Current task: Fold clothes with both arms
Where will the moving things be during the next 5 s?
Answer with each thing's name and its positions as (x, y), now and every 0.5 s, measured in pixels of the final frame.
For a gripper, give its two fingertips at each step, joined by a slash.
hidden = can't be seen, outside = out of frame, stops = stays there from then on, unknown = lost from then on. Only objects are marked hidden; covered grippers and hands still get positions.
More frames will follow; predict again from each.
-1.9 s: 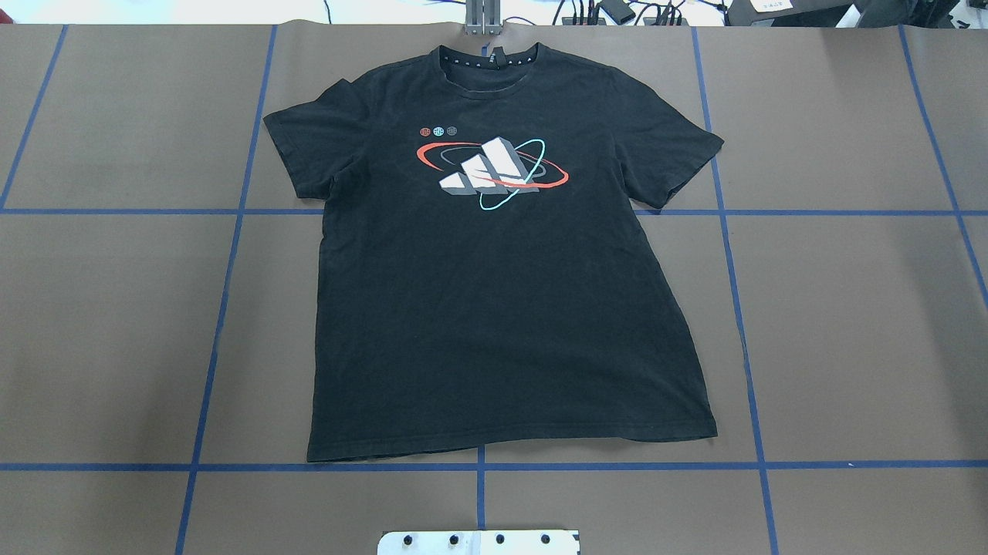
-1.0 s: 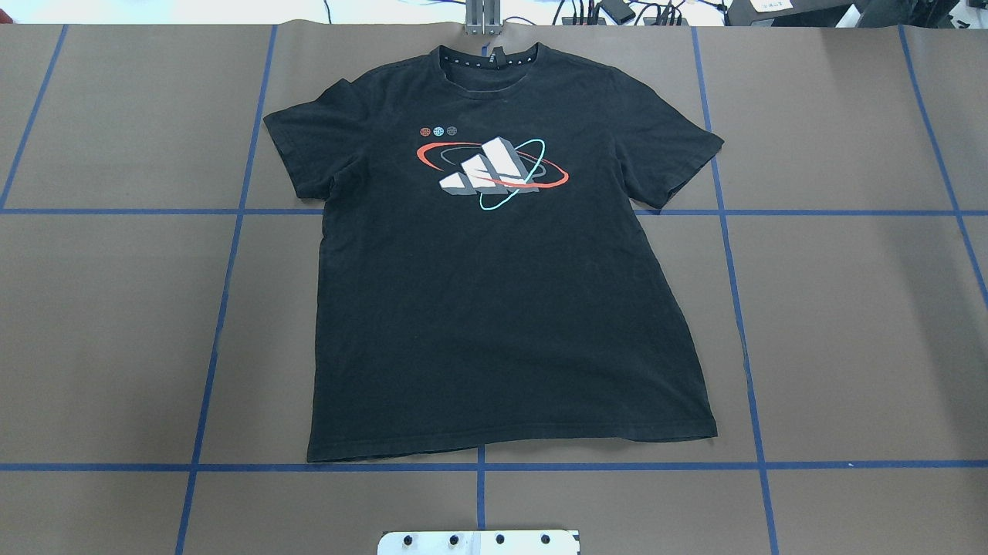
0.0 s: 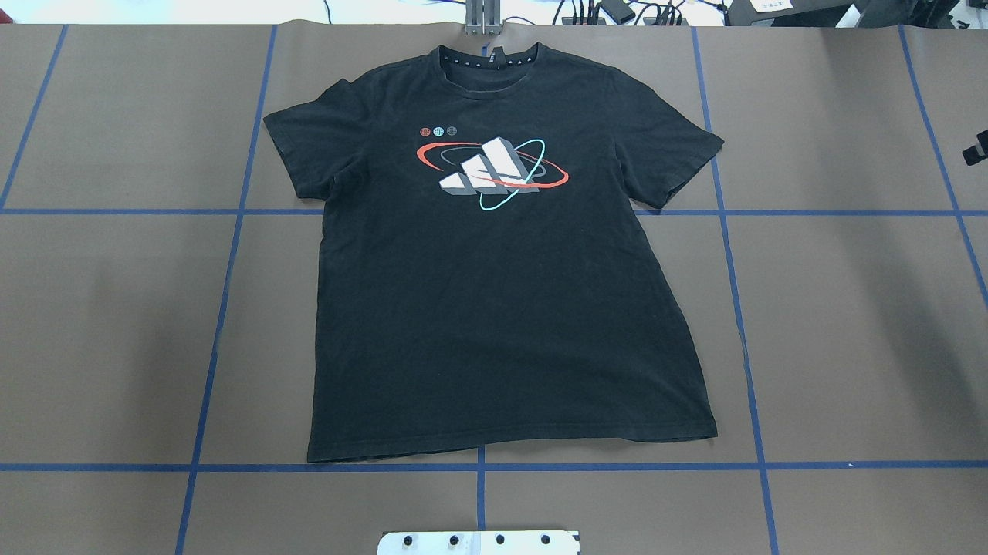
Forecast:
robot's right gripper: (965, 159)/outside (869, 151)/(922, 143) (772, 136)/(823, 136) (714, 137)/(761, 139) (701, 137)/(741, 138) (702, 143)/(734, 144) (708, 146)/(727, 146) (711, 146)/(724, 146) (717, 143)/(717, 143) (690, 123)/(691, 123) (616, 105)/(617, 105)

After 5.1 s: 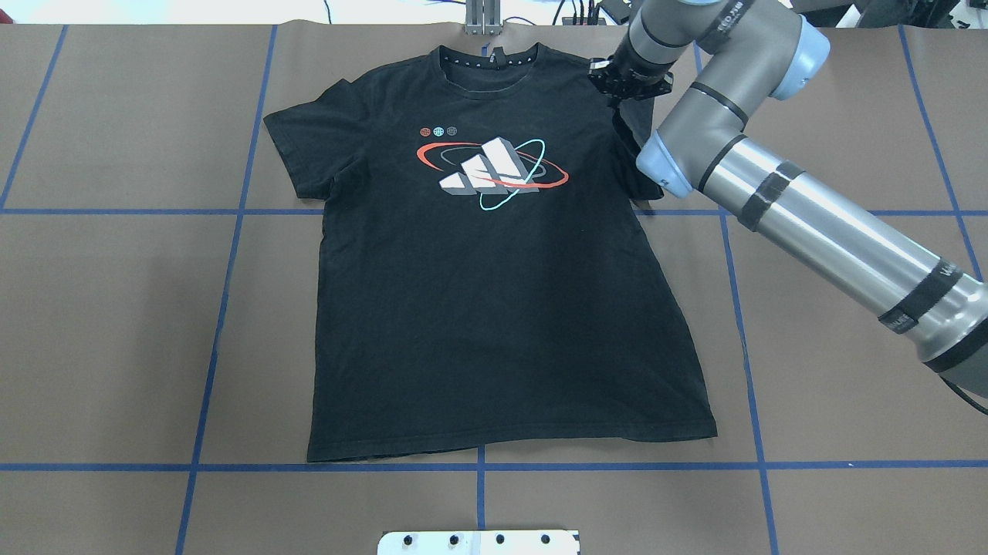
robot's left gripper: outside outside outside outside outside/(10, 108) (100, 86)/(147, 95) (185, 88)/(234, 90) (234, 107)/(284, 106) (227, 101)/(278, 99) (242, 110)/(288, 109) (255, 112)/(281, 112)
robot's right gripper: (611, 104)/(612, 104) (571, 100)/(572, 100) (558, 112)/(559, 112) (536, 109)/(570, 115) (544, 79)/(598, 90) (644, 90)/(702, 91) (792, 125)/(850, 118) (828, 137)/(886, 129) stops

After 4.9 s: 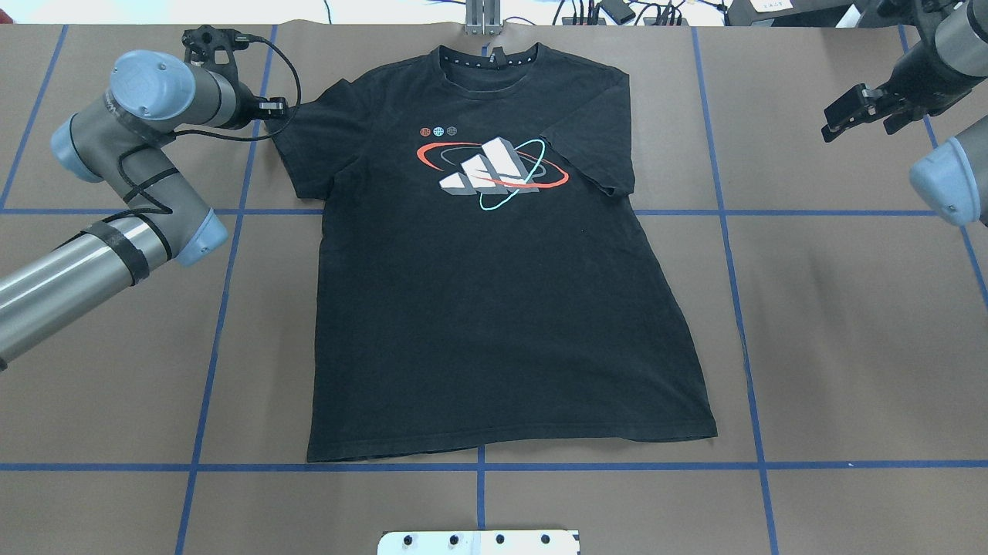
robot's left gripper: (254, 114)/(285, 114) (251, 110)/(277, 110) (254, 117)/(280, 118) (259, 119)/(276, 120) (260, 120)/(275, 120) (261, 120)/(276, 120) (263, 120)/(275, 120) (265, 120)/(273, 120) (269, 118)/(270, 118) (290, 103)/(290, 103) (362, 106)/(362, 106)

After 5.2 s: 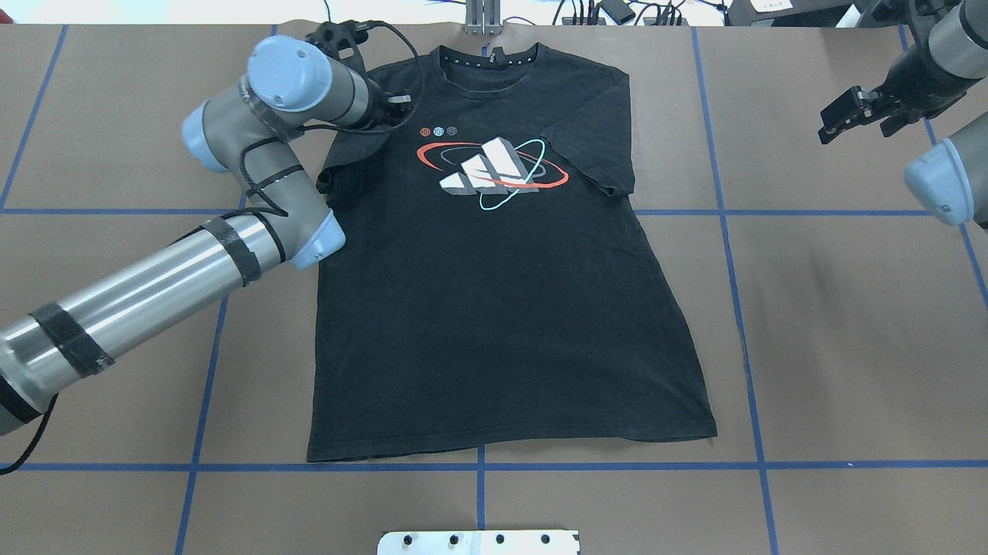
robot's left gripper: (392, 118)/(393, 118) (426, 122)/(426, 122) (436, 117)/(437, 117) (445, 111)/(445, 111) (450, 116)/(460, 109) (438, 139)/(487, 118) (369, 187)/(421, 172) (296, 283)/(349, 275) (271, 379)/(328, 374) (277, 439)/(341, 434) (292, 461)/(350, 457)
robot's right gripper: (823, 139)/(881, 132) (823, 140)/(881, 133) (823, 140)/(881, 133) (823, 140)/(881, 133) (823, 140)/(881, 133) (823, 140)/(882, 139) (818, 194)/(881, 200) (793, 269)/(858, 276) (784, 340)/(853, 344) (759, 377)/(829, 380) (755, 384)/(824, 387)

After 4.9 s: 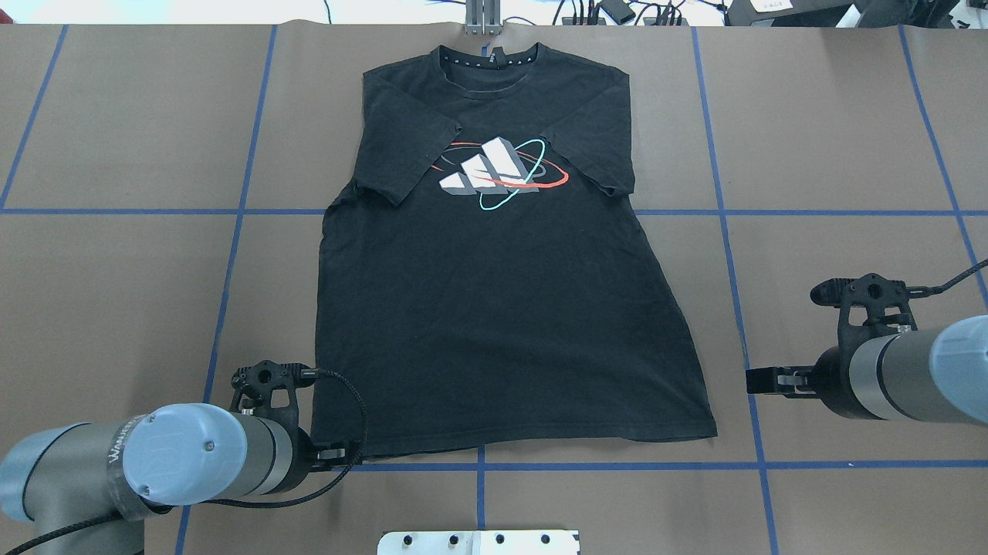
robot's left gripper: (291, 461)/(351, 456) (308, 461)/(340, 459) (305, 457)/(336, 457) (303, 455)/(332, 455) (304, 447)/(328, 447) (304, 444)/(327, 445) (303, 446)/(325, 447) (307, 447)/(327, 447) (308, 448)/(326, 448) (310, 447)/(322, 448) (317, 447)/(318, 447)

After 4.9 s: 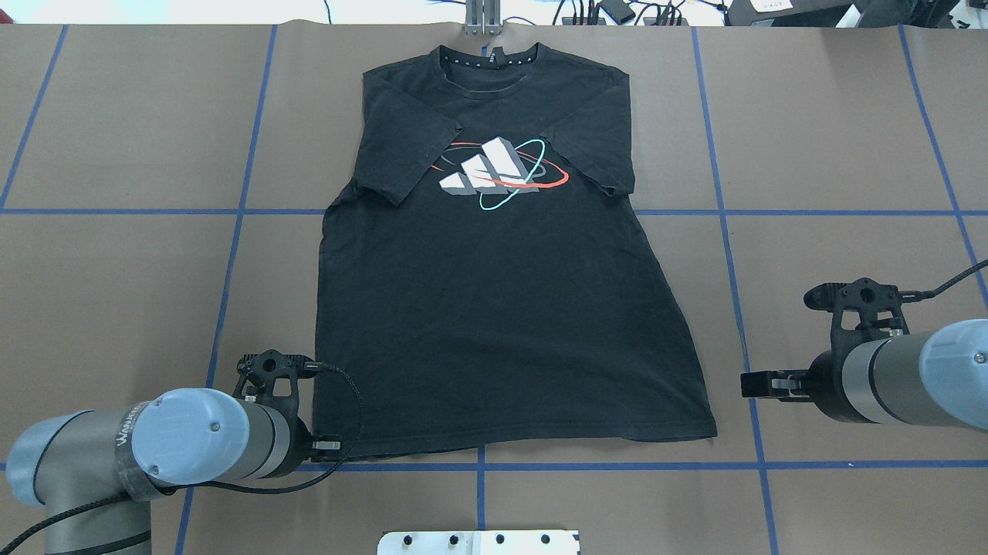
robot's right gripper: (750, 388)/(819, 391) (717, 390)/(783, 392) (684, 385)/(744, 387) (685, 403)/(733, 403) (689, 416)/(734, 415) (691, 421)/(728, 421) (693, 425)/(725, 425) (696, 427)/(721, 427) (705, 427)/(713, 427) (706, 426)/(707, 426) (709, 416)/(710, 416)

